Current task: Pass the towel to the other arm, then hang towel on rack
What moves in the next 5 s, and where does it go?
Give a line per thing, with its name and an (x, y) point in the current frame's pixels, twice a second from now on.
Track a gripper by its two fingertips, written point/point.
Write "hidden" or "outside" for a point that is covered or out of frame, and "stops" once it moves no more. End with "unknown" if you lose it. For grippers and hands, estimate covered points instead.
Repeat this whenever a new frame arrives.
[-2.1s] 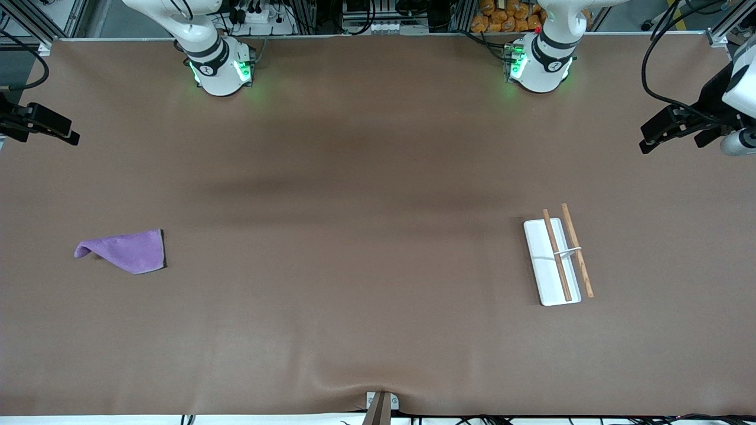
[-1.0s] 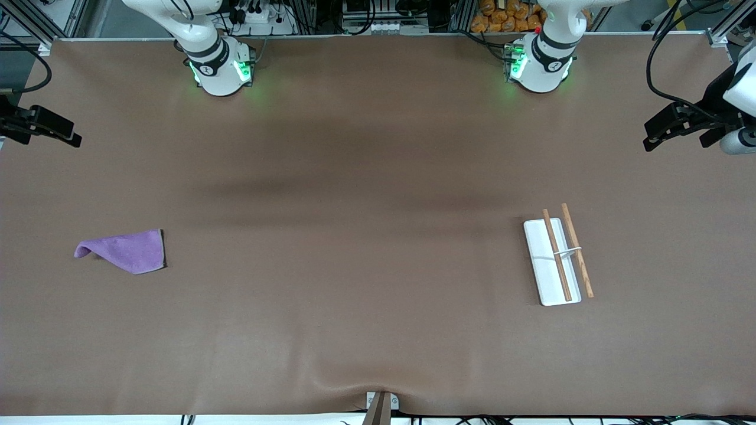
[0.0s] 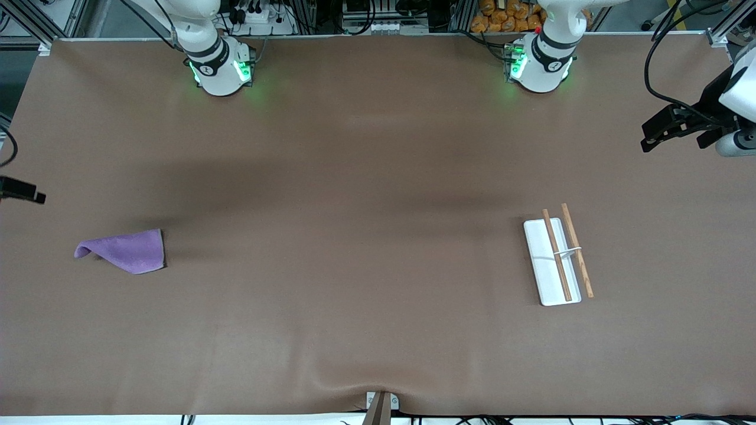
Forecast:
purple towel: (128, 250) (128, 250) (128, 250) (128, 250) (122, 253) (117, 256) (111, 258) (116, 259) (121, 259) (130, 259) (182, 255)
robot's left gripper: (645, 148)/(696, 145) (644, 149)/(695, 145) (644, 149)/(696, 145) (643, 149)/(695, 146) (648, 146)/(700, 142) (637, 134)/(688, 131) (633, 131)/(683, 127) (620, 137)/(668, 135) stops
robot's right gripper: outside/(41, 199) (22, 237)/(57, 241) (51, 237)/(78, 245) (69, 239)/(91, 249) (81, 247)/(96, 251) (94, 254)/(96, 254) (75, 260)/(76, 260) (61, 255)/(63, 255) (83, 267)/(85, 266) (103, 258)/(104, 257) (161, 255)/(163, 254)

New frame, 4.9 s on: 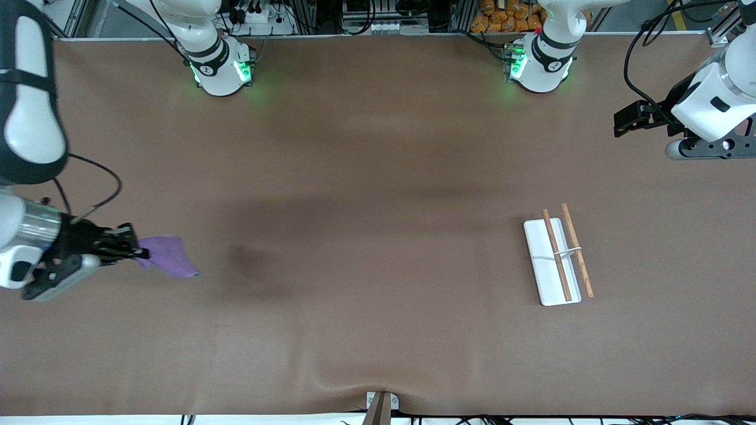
purple towel: (168, 256) (240, 247) (318, 227) (350, 218) (384, 210) (397, 213) (400, 216) (400, 216) (400, 216) (403, 217) (407, 218)
robot's left gripper: (617, 133)/(665, 132) (593, 174)/(640, 173) (554, 225)/(585, 220) (437, 264)/(459, 242) (413, 268)/(428, 239) (413, 263)/(422, 230) (416, 253)/(423, 223) (409, 250)/(416, 220) (405, 252)/(412, 222) (401, 249)/(406, 224) (400, 237)/(400, 237)
robot's right gripper: (147, 256)/(148, 255) (221, 248)/(223, 247) (299, 226)/(301, 226) (335, 213)/(338, 213) (374, 199)/(376, 199) (384, 207)/(386, 207) stops

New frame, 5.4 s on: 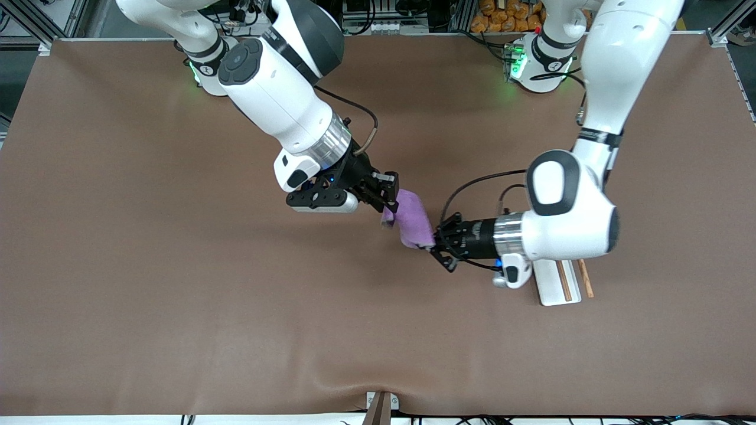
purple towel: (411, 220) (447, 233) (493, 249) (553, 265) (553, 263) (550, 260) (545, 255) (562, 249) (574, 242) (566, 242) (563, 243)
robot's left gripper: (420, 245)/(420, 244) (467, 253)/(468, 252) (530, 264)/(531, 264) (575, 262)/(576, 262) (596, 264)/(597, 264) (565, 257)/(566, 257) (561, 255)/(561, 254) (612, 256)/(612, 256) (617, 256)/(617, 256) (611, 258)/(623, 255) (621, 259)/(656, 252)
robot's right gripper: (384, 209)/(396, 209) (364, 207)/(402, 208) (335, 205)/(374, 207) (238, 222)/(278, 220) (114, 208)/(153, 203) (46, 156)/(93, 154) (38, 149)/(86, 147) (38, 140)/(85, 142) (34, 140)/(81, 142) (17, 142)/(66, 144) (8, 140)/(57, 143)

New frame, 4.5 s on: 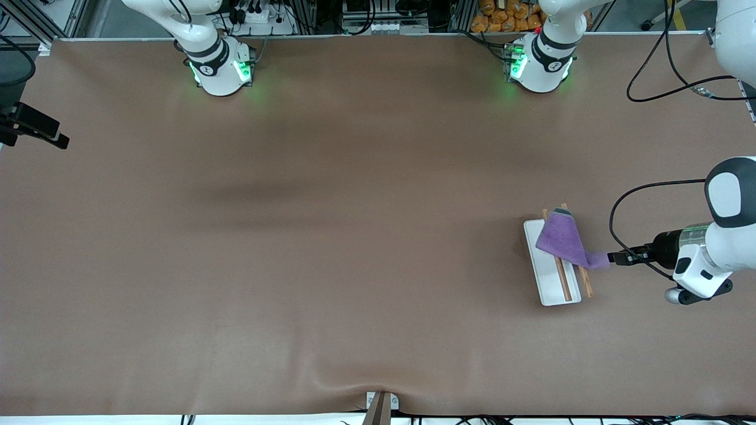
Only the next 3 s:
robot's left gripper: (611, 258)/(624, 255) (622, 258)/(659, 251) (639, 238)/(690, 235) (655, 220)/(709, 216) (647, 193)/(699, 189) (651, 167)/(697, 161) (648, 138)/(696, 132)

